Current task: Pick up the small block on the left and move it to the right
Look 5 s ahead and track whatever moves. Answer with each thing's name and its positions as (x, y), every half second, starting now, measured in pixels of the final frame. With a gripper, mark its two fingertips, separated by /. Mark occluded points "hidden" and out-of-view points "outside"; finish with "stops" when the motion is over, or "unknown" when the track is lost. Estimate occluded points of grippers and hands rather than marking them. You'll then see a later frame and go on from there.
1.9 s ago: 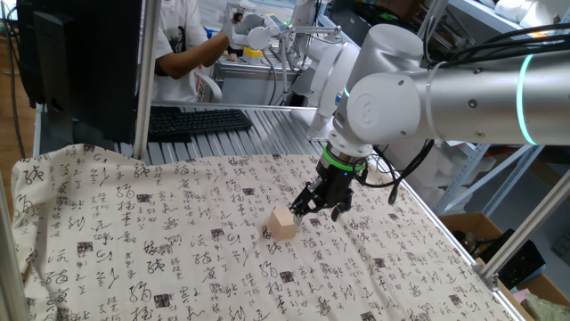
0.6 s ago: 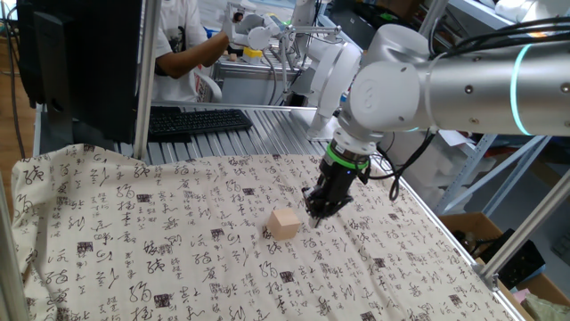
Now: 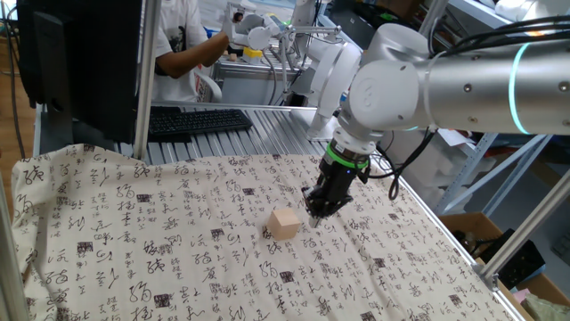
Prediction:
gripper: (311, 227)/(311, 227) (306, 221)/(306, 221) (294, 208)/(294, 208) (291, 202)/(291, 202) (287, 194)/(287, 194) (286, 193)/(286, 193) (285, 200)/(285, 200) (285, 206)/(285, 206) (285, 206)/(285, 206) (281, 206)/(289, 205) (284, 222)/(302, 219)

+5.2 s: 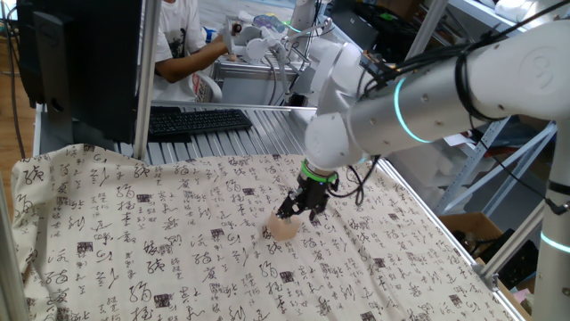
gripper: (287, 225)/(307, 221) (287, 222)/(311, 219) (288, 222)/(312, 220) (288, 222)/(312, 220) (287, 221)/(312, 219) (283, 218)/(314, 216) (279, 217)/(310, 215) (275, 216)/(306, 214) (272, 217)/(302, 214) (270, 220)/(301, 216) (270, 224)/(300, 220)

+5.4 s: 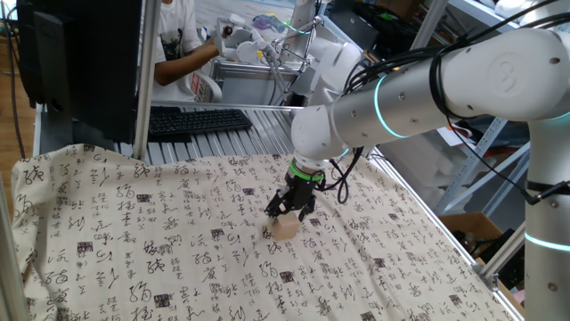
small wooden block: (283, 224) (285, 224) (286, 225) (287, 226) (289, 225) (295, 222) (300, 221) (304, 220) stops
gripper: (269, 224)/(300, 221) (272, 226)/(296, 223) (275, 226)/(293, 224) (275, 226)/(293, 224) (279, 224)/(296, 222) (284, 221)/(301, 220) (289, 220)/(307, 219) (293, 218)/(311, 218) stops

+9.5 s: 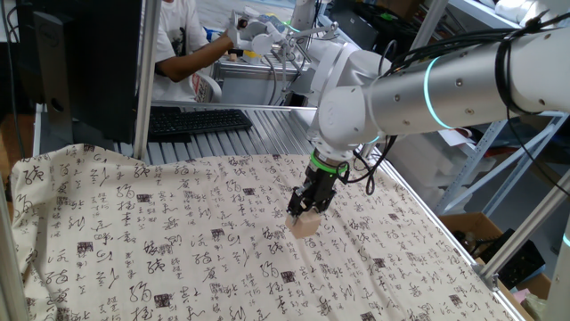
small wooden block: (305, 224) (303, 226) (302, 228) (301, 231) (301, 231) (301, 232) (301, 232) (299, 231) (291, 227) (285, 227) (279, 230)
gripper: (292, 225)/(309, 221) (290, 227)/(308, 224) (290, 229)/(307, 226) (289, 231)/(307, 228) (288, 232)/(306, 229) (288, 232)/(306, 229) (288, 232)/(306, 230) (287, 231)/(305, 229) (279, 228)/(298, 226) (271, 228)/(290, 226) (265, 230)/(285, 229)

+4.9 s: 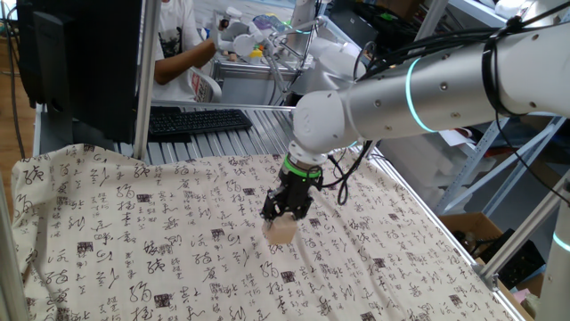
small wooden block: (281, 229) (275, 232) (270, 235) (266, 237) (263, 239) (263, 241) (261, 244) stops
gripper: (266, 230)/(286, 229) (261, 232)/(281, 231) (257, 234)/(277, 234) (253, 236)/(274, 236) (251, 238)/(271, 238) (249, 240)/(269, 240) (249, 243)/(269, 242) (249, 243)/(270, 243) (249, 243)/(270, 243) (246, 241)/(274, 241) (252, 235)/(280, 236)

